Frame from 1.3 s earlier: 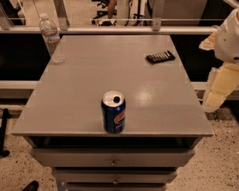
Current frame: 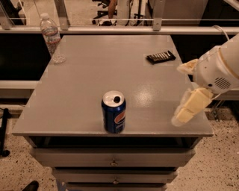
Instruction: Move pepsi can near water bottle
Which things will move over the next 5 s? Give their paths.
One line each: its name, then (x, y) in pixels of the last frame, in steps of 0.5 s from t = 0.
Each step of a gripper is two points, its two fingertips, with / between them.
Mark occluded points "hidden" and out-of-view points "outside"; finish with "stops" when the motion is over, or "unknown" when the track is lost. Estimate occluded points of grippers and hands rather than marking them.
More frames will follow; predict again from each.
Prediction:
blue pepsi can: (114, 112) (114, 112) (114, 112) (114, 112) (118, 105) (123, 95) (124, 84) (122, 72) (111, 57) (100, 49) (86, 47)
robot gripper: (175, 122)/(179, 69) (150, 122)/(157, 71) (127, 124)/(136, 74) (111, 132)/(121, 81) (107, 123)/(118, 81) (111, 106)/(121, 78) (111, 91)/(121, 69) (110, 78)/(120, 58) (99, 62)/(109, 44) (88, 53)/(98, 38) (75, 50)/(84, 37)

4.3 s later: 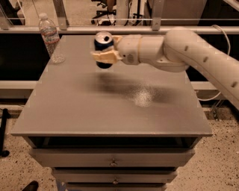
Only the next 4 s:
blue pepsi can: (104, 50) (91, 48) (82, 47) (76, 46) (73, 47) (72, 48) (71, 49) stops
robot gripper: (92, 54)/(102, 38) (80, 51)/(89, 37) (71, 49)/(80, 36) (65, 48)/(75, 36) (62, 48)/(72, 37) (62, 53)/(74, 37) (62, 57)/(76, 37) (68, 60)/(83, 34) (86, 58)/(100, 28)

